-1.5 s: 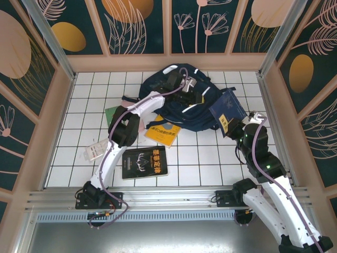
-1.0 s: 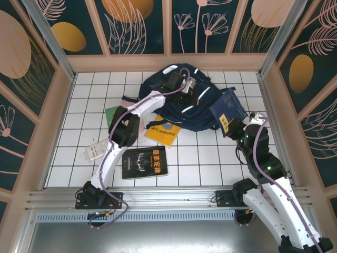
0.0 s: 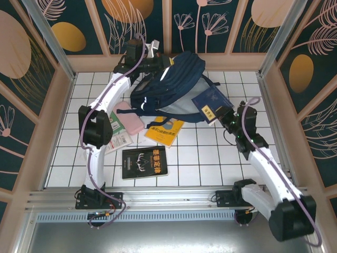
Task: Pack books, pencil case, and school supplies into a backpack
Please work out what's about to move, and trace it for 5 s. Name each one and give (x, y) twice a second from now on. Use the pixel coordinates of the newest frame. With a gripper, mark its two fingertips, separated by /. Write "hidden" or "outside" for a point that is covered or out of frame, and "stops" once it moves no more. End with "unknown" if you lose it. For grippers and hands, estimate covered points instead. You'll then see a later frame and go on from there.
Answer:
robot's left gripper: (173, 61)/(174, 61) (174, 61)/(174, 61) (174, 60)/(174, 60) (173, 60)/(174, 60) (175, 67)/(179, 64) (149, 89)/(158, 86) (124, 149)/(135, 142) (121, 164)/(132, 156) (122, 165)/(132, 157) (122, 165)/(132, 157) (122, 156)/(133, 148)
robot's right gripper: (218, 109)/(219, 110) (192, 95)/(192, 96) (168, 89)/(172, 94) (177, 89)/(184, 97) (213, 97)/(221, 106) (182, 123)/(192, 123) (163, 155)/(172, 153) (160, 162)/(168, 162) (156, 164)/(162, 164) (159, 160)/(160, 160) (161, 156)/(161, 156)

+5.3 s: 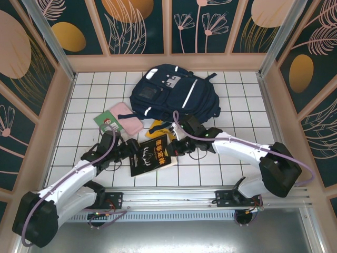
black book: (151, 155) (162, 146) (166, 143) (168, 142) (168, 142) (172, 136) (176, 129) (183, 126) (201, 127) (221, 116) (223, 120)
robot's left gripper: (126, 151)/(137, 144) (136, 145)/(147, 140) (146, 138)/(155, 133) (153, 142)/(157, 139) (155, 139)/(156, 139) (151, 127)/(152, 127) (149, 127)/(149, 127) (132, 124)/(144, 120) (131, 115)/(147, 112) (166, 88)/(179, 86) (185, 83)/(195, 79)
robot's right gripper: (165, 153)/(165, 153) (178, 145)/(178, 145) (185, 148)/(186, 148) (184, 147)/(184, 147) (184, 143)/(190, 146) (185, 129)/(194, 134) (182, 128)/(182, 129) (195, 126)/(196, 126) (206, 130)/(208, 131) (226, 117)/(228, 119) (226, 119)/(228, 121)

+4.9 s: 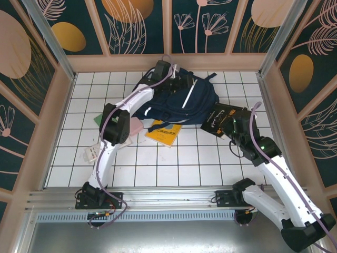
navy backpack: (175, 95) (175, 96) (175, 96) (175, 96) (175, 95) (171, 89) stops
black book: (223, 121) (223, 119) (222, 117) (223, 114) (229, 109) (218, 103) (196, 100) (178, 96) (167, 97) (165, 98) hidden
robot's left gripper: (183, 85)/(194, 81) (192, 87)/(200, 82) (192, 93)/(198, 89) (194, 94)/(196, 93) (191, 85)/(192, 85) (175, 62)/(175, 62) (172, 63)/(172, 63) (172, 63)/(172, 63) (170, 62)/(170, 62) (169, 61)/(169, 61) (162, 59)/(167, 56)
robot's right gripper: (225, 120)/(227, 122) (230, 114)/(232, 116) (224, 116)/(226, 118) (225, 117)/(228, 118) (231, 111)/(234, 112) (225, 106)/(227, 107) (203, 101)/(204, 102) (187, 95)/(188, 97) (166, 94)/(170, 100) (178, 84)/(187, 92) (200, 91)/(211, 99)

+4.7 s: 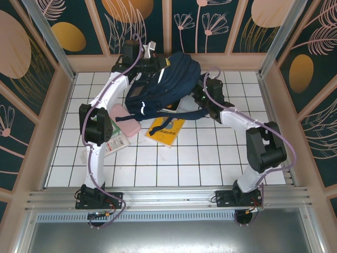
yellow book: (166, 127) (166, 127) (166, 127) (166, 127) (166, 126) (166, 126) (174, 132) (184, 141) (188, 144) stops
robot's left gripper: (169, 61)/(169, 61) (155, 62)/(161, 59) (147, 119)/(155, 116) (148, 127)/(157, 123) (149, 128)/(158, 124) (149, 128)/(158, 124) (148, 122)/(158, 117) (148, 138)/(158, 133) (168, 134)/(178, 131) (176, 137)/(185, 135) (176, 138)/(186, 136)
robot's right gripper: (185, 86)/(196, 94) (201, 95)/(212, 102) (181, 129)/(188, 135) (172, 135)/(178, 139) (168, 131)/(173, 135) (169, 132)/(171, 134) (175, 138)/(175, 138) (188, 147)/(188, 147) (199, 142)/(209, 151) (196, 140)/(202, 146) (197, 138)/(200, 142)

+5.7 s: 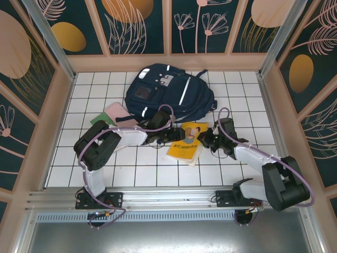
yellow book: (187, 142) (190, 140) (191, 138) (191, 140) (188, 137) (182, 131) (177, 128) (177, 139) (177, 145) (179, 133) (194, 120)
robot's left gripper: (177, 138)/(186, 136) (168, 136)/(178, 133) (171, 140)/(179, 134) (177, 141)/(180, 136) (177, 139)/(178, 138) (171, 119)/(173, 119) (164, 125)/(166, 128) (161, 135)/(162, 139) (162, 139)/(162, 143) (160, 128)/(162, 142) (156, 87)/(170, 96)
robot's right gripper: (196, 138)/(197, 138) (199, 132)/(199, 133) (199, 128)/(199, 128) (199, 137)/(200, 138) (200, 135)/(206, 145) (201, 121)/(210, 123) (196, 120)/(208, 111) (194, 133)/(204, 117) (191, 146)/(196, 131) (191, 144)/(192, 141) (220, 104)/(223, 104)

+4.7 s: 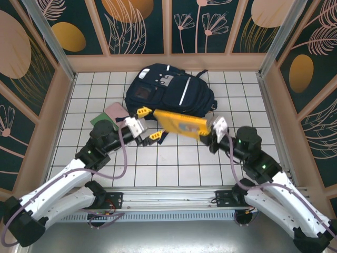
navy backpack: (170, 93) (170, 93) (170, 93) (170, 93) (170, 94) (170, 93) (169, 89) (169, 89) (173, 92) (177, 94) (182, 96)
black book: hidden hidden hidden hidden hidden hidden (165, 98) (165, 98) (167, 100) (172, 102) (178, 104)
yellow book: (181, 124) (203, 118) (225, 112) (223, 117) (221, 118) (222, 114) (224, 106) (209, 101) (200, 98) hidden hidden
robot's left gripper: (152, 111)/(162, 129) (169, 78)/(182, 82) (182, 90)/(190, 85) (189, 87)/(194, 83) (191, 88)/(193, 86) (189, 83)/(189, 83) (173, 58)/(173, 58) (176, 61)/(176, 60) (178, 62)/(178, 62) (192, 68)/(192, 68) (192, 66)/(192, 66)
robot's right gripper: (197, 129)/(199, 127) (229, 105)/(231, 106) (228, 116)/(231, 117) (226, 121)/(228, 122) (224, 121)/(226, 123) (225, 120)/(227, 121) (228, 111)/(230, 112) (213, 105)/(215, 106) (207, 98)/(208, 100) (200, 96)/(200, 98) (194, 87)/(198, 93)

